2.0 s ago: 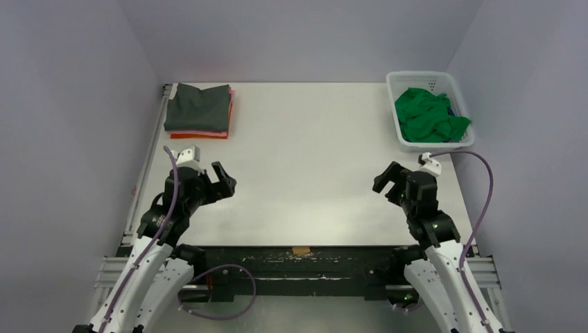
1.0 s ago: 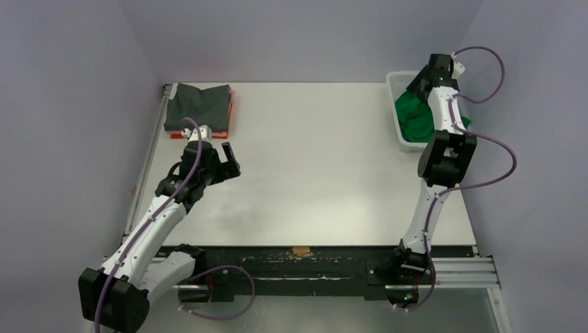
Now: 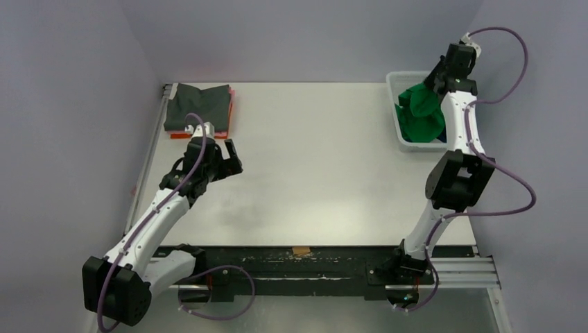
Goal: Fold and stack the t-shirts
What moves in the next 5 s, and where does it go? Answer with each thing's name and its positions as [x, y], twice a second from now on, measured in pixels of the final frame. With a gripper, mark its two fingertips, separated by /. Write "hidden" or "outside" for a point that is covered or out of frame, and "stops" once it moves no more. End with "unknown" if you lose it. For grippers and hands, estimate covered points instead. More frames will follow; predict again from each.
green t-shirt: [425, 112] [381, 73] [277, 121] [294, 178] stops
robot's left gripper: [214, 170]/[239, 162] [211, 170]/[236, 162] [200, 187]/[224, 176] [204, 199]/[227, 186] [226, 221]/[244, 211] [244, 212]/[244, 211] [242, 209]/[242, 209] [238, 202]/[238, 202] [230, 187]/[230, 187] [230, 206]/[233, 205] [236, 205]/[242, 203]
robot's right gripper: [430, 80]/[430, 80] [364, 33]/[364, 33] [299, 75]/[299, 75] [362, 153]/[381, 158] [310, 189]/[327, 184] [296, 203]/[311, 196] [294, 201]/[306, 195] [317, 190]/[317, 190] [359, 151]/[359, 151] [372, 160]/[372, 160] [372, 161]/[372, 161]

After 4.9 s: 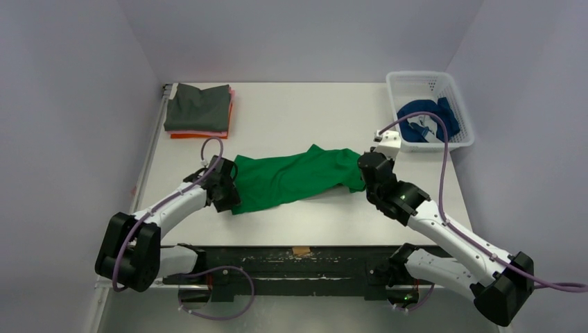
green t-shirt: [293, 177] [307, 175] [309, 167] [304, 181] [298, 188] [297, 179] [297, 176] [297, 176] [298, 173] [299, 166] [300, 165]
robot's left gripper: [232, 207]/[239, 204] [260, 202]/[260, 202] [222, 154]/[222, 154] [138, 144]/[138, 144] [187, 115]/[187, 115] [229, 121]/[229, 121] [229, 101]/[246, 87] [247, 137]/[268, 127] [250, 180]/[270, 171] stops
robot's right gripper: [372, 161]/[372, 161] [376, 161]/[376, 161] [401, 144]/[401, 144] [480, 98]/[480, 98] [418, 66]/[418, 66] [369, 88]/[369, 88] [344, 87]/[361, 91] [335, 106]/[352, 111] [322, 111]/[336, 118] [312, 80]/[324, 87] [286, 61]/[303, 64]

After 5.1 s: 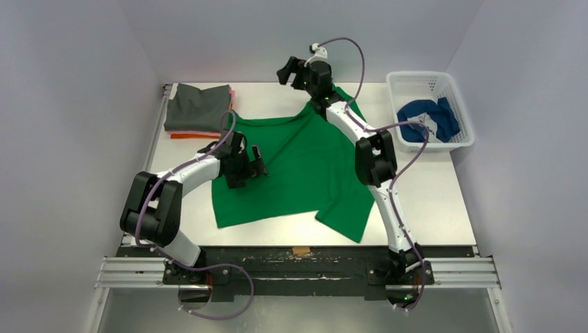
green t-shirt: [300, 165] [300, 165] [305, 175] [310, 195] [310, 197] [310, 198] [310, 197] [310, 195] [311, 194] [311, 192] [312, 173]
robot's left gripper: [246, 184]/[267, 175] [247, 184]/[268, 175] [250, 191]/[270, 181] [248, 222]/[271, 215] [264, 180]/[286, 174] [262, 182]/[283, 175] [257, 170]/[278, 162] [259, 124]/[279, 113] [249, 154]/[272, 146] [249, 180]/[273, 176] [253, 157]/[276, 153]
robot's right gripper: [279, 71]/[297, 73] [314, 133]/[333, 136] [334, 177]/[353, 183] [350, 205]/[371, 213] [332, 150]/[351, 157] [322, 121]/[339, 127] [324, 115]/[342, 120] [331, 133]/[349, 138] [336, 155]/[356, 160] [342, 169]/[362, 173] [340, 138]/[358, 144]

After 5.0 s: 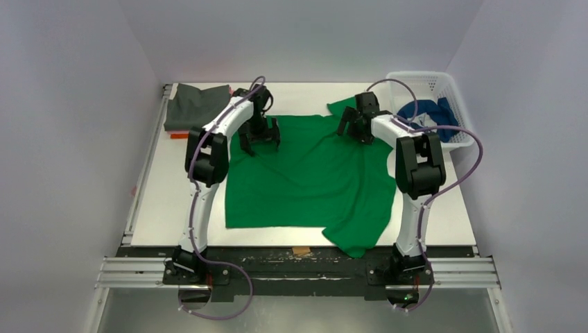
green t-shirt: [312, 171] [313, 159] [313, 159] [313, 159] [313, 159] [313, 159] [313, 159] [313, 161] [313, 160] [313, 151] [312, 143]
robot's left gripper: [253, 154]/[276, 149] [253, 139]/[274, 131] [229, 178]/[253, 170] [230, 208]/[240, 203] [235, 203]/[235, 203] [235, 196]/[235, 196] [234, 198]/[234, 198] [229, 210]/[229, 210] [233, 206]/[233, 206] [236, 176]/[236, 176] [235, 154]/[235, 154]
robot's right gripper: [340, 134]/[358, 141] [340, 123]/[357, 129] [347, 159]/[367, 164] [350, 176]/[370, 182] [350, 177]/[370, 183] [340, 217]/[360, 217] [351, 239]/[358, 238] [363, 246]/[363, 246] [361, 232]/[361, 232] [358, 172]/[358, 172] [362, 141]/[362, 141]

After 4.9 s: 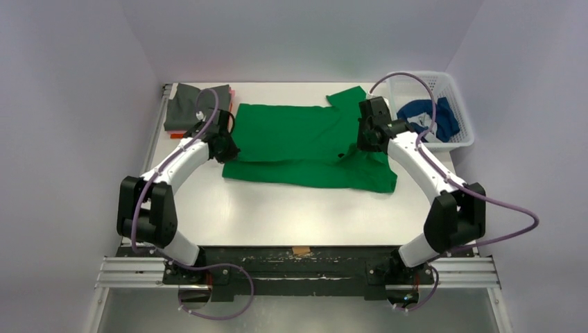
green t-shirt: [312, 143] [312, 142] [313, 142] [316, 149] [323, 170] [331, 185] [330, 190] stops
robot's left gripper: [235, 157]/[235, 157] [226, 153]/[244, 143] [239, 155]/[259, 143] [253, 166]/[272, 155] [259, 203]/[281, 194] [266, 222]/[288, 213] [256, 231]/[279, 224] [242, 159]/[265, 149] [242, 153]/[262, 144] [253, 152]/[262, 148] [259, 155]/[259, 155]
robot's right gripper: [363, 146]/[363, 146] [352, 124]/[362, 124] [344, 143]/[361, 146] [337, 160]/[352, 163] [350, 185]/[367, 190] [360, 198]/[377, 203] [360, 201]/[378, 206] [360, 165]/[381, 172] [362, 162]/[384, 168] stops

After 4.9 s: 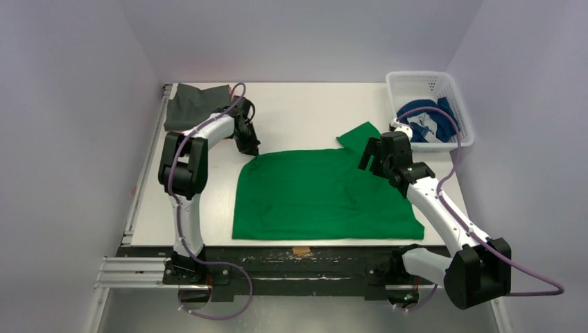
green t-shirt: [330, 191] [330, 191] [330, 191] [330, 191] [330, 191] [330, 191] [330, 191] [330, 191] [331, 192] [328, 197] [329, 208]
robot's left gripper: [258, 155]/[258, 155] [254, 152]/[254, 152] [252, 152]/[252, 152] [251, 152]/[251, 152] [251, 154]/[251, 154] [252, 163]/[252, 163] [244, 145]/[253, 141] [246, 156]/[256, 152] [253, 162]/[253, 162] [248, 162]/[248, 162] [248, 179]/[248, 179]
robot's right gripper: [363, 161]/[384, 168] [356, 141]/[377, 146] [357, 113]/[372, 118] [361, 120]/[369, 123] [365, 127]/[365, 127] [375, 132]/[375, 132] [370, 135]/[370, 135] [370, 135]/[370, 135] [370, 136]/[370, 136] [376, 142]/[376, 142] [392, 168]/[392, 168]

